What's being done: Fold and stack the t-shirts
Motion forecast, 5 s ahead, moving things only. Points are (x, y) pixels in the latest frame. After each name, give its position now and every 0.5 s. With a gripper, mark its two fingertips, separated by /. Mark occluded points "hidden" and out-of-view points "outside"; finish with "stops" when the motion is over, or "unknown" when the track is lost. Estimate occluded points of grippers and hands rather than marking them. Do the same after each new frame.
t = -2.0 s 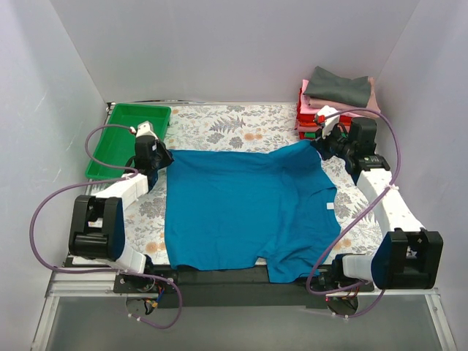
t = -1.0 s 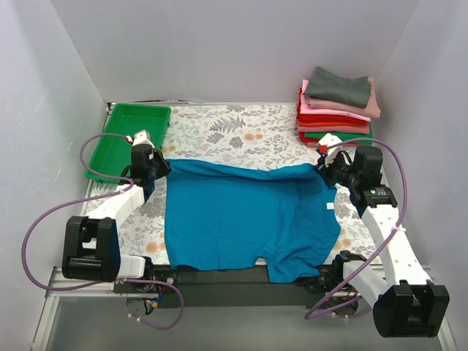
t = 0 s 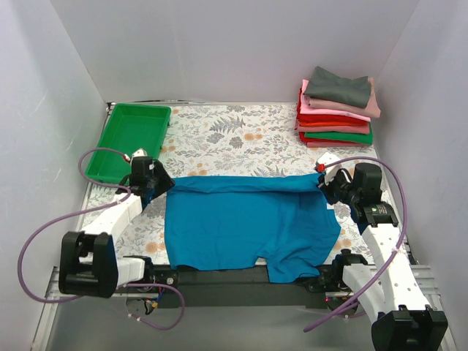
robot's right gripper: (318, 184)/(318, 184) (320, 192)/(320, 192) (317, 201)/(317, 201) (316, 222)/(317, 216) (299, 210)/(304, 202) (295, 206)/(300, 200) (291, 210)/(293, 208) (285, 218)/(286, 216) (281, 235)/(282, 229) (288, 223)/(289, 217) (294, 213)/(296, 208)

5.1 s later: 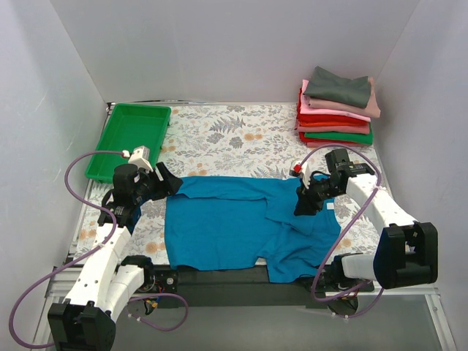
robot's left gripper: (168, 184)/(182, 180) (168, 184)/(182, 180) (168, 184)/(182, 180) (179, 188)/(186, 186) (180, 199)/(184, 197) (178, 187)/(183, 185) (181, 190)/(184, 188) (177, 197)/(181, 195) (164, 176)/(178, 171) (168, 185)/(180, 180) (176, 196)/(181, 194)

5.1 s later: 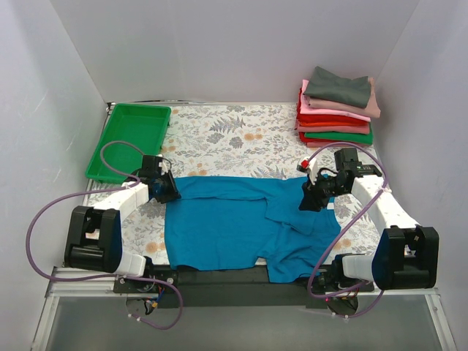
teal t-shirt: (250, 223) (250, 223) (250, 223) (250, 223) (251, 223) (257, 218) (265, 212) (269, 209) (269, 209) (269, 209) (267, 205)
robot's left gripper: (175, 198)/(180, 196) (173, 200)/(179, 198) (168, 181)/(179, 178) (168, 184)/(180, 181) (169, 184)/(180, 181) (169, 185)/(180, 181) (169, 185)/(180, 182) (175, 178)/(185, 174) (182, 180)/(190, 177) (180, 180)/(185, 179) (183, 170)/(185, 169)
robot's right gripper: (299, 208)/(302, 202) (305, 201)/(309, 196) (325, 180)/(334, 176) (323, 181)/(331, 177) (325, 178)/(326, 178) (328, 166)/(328, 166) (332, 153)/(332, 153) (333, 151)/(341, 148) (334, 157)/(343, 152) (333, 161)/(343, 157) (335, 165)/(344, 161)

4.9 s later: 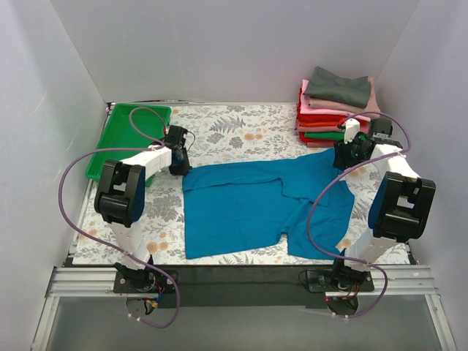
teal t-shirt: (268, 207) (265, 200) (261, 197) stops
robot's left gripper: (183, 174)/(185, 173) (181, 161)/(183, 161) (181, 151)/(184, 151) (165, 131)/(189, 130) (179, 211)/(196, 200) (169, 228)/(182, 215) (168, 232)/(176, 223) (171, 224)/(173, 223) (174, 218)/(175, 217) stops
robot's right gripper: (334, 165)/(344, 161) (335, 168)/(345, 164) (336, 182)/(345, 176) (320, 206)/(326, 194) (303, 230)/(305, 209) (303, 227)/(306, 207) (305, 226)/(309, 207) (316, 231)/(317, 212) (327, 253)/(323, 238) (323, 249)/(323, 249) (309, 215)/(310, 208)

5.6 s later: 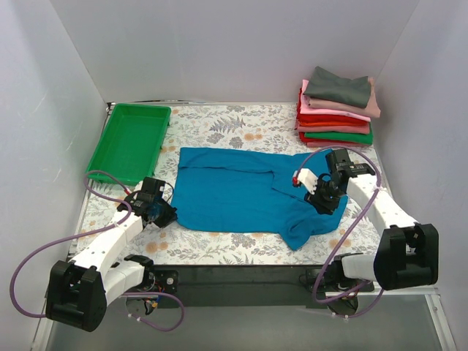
teal t-shirt: (261, 194) (261, 194) (260, 194) (261, 196) (264, 200) (267, 204) (267, 203) (269, 207) stops
robot's right gripper: (319, 213)/(322, 205) (321, 229)/(323, 221) (320, 227)/(320, 226) (326, 224)/(326, 224) (334, 232)/(334, 232) (335, 237)/(335, 237) (334, 230)/(334, 230) (331, 244)/(331, 244) (330, 242)/(330, 242) (329, 249)/(330, 246) (329, 240)/(329, 240)

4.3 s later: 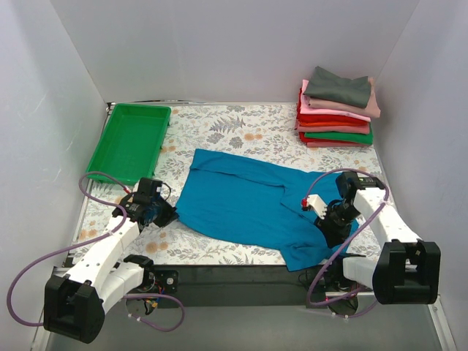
teal t-shirt: (269, 208) (269, 208) (269, 207) (268, 203) (266, 198) (267, 195) (269, 192) stops
robot's left gripper: (176, 216)/(177, 215) (176, 216)/(178, 215) (176, 216)/(178, 215) (176, 213)/(177, 212) (172, 204)/(174, 203) (172, 199)/(173, 198) (177, 189)/(178, 188) (182, 181)/(183, 180) (184, 176)/(185, 175) (177, 177)/(192, 168) (178, 180)/(195, 174)
robot's right gripper: (329, 247)/(331, 242) (329, 248)/(329, 248) (329, 239)/(329, 239) (322, 209)/(322, 209) (323, 202)/(323, 202) (331, 195)/(331, 195) (334, 187)/(334, 187) (336, 179)/(336, 179) stops

